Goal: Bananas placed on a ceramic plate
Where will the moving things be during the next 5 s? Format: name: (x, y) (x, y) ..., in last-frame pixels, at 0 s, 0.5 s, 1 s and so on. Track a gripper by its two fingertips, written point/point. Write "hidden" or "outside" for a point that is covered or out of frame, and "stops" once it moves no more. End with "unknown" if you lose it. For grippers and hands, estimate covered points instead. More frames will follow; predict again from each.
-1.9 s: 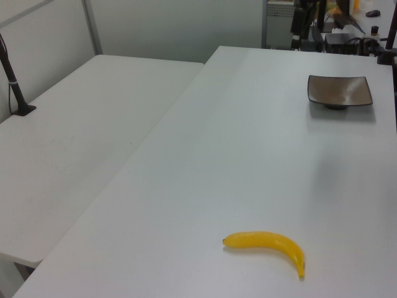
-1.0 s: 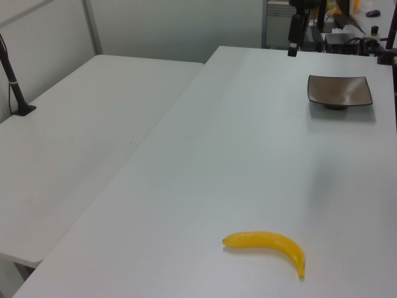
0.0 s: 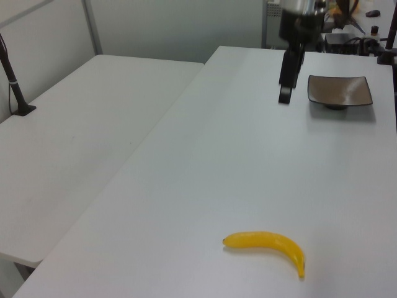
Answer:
yellow banana: (270, 245) (270, 245) (270, 245) (270, 245) (270, 245) (270, 245) (270, 245) (270, 245) (270, 245) (264, 229) (269, 165)
gripper: (290, 88)/(283, 102) (280, 140)/(275, 162) (274, 172)/(269, 197) (271, 199)/(267, 224) (274, 215)/(270, 240) (275, 224)/(271, 250) (273, 228)/(269, 252) (273, 234)/(271, 251) (273, 239)/(271, 249) (268, 228)/(266, 237) (272, 164)/(269, 172)

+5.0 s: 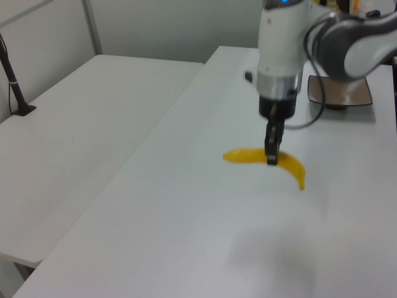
yellow banana: (270, 160) (289, 99) (297, 69) (309, 53) (328, 54) (340, 65) (337, 74) (334, 85) (344, 88) (337, 91) (334, 92)
gripper: (273, 159)/(271, 167) (292, 97)/(292, 102) (299, 66)/(298, 70) (314, 50)/(312, 53) (338, 55)/(334, 57) (347, 66)/(343, 68) (346, 77)/(341, 78) (342, 88)/(336, 89) (347, 85)/(333, 87) (339, 72)/(325, 74) (332, 33)/(320, 35)

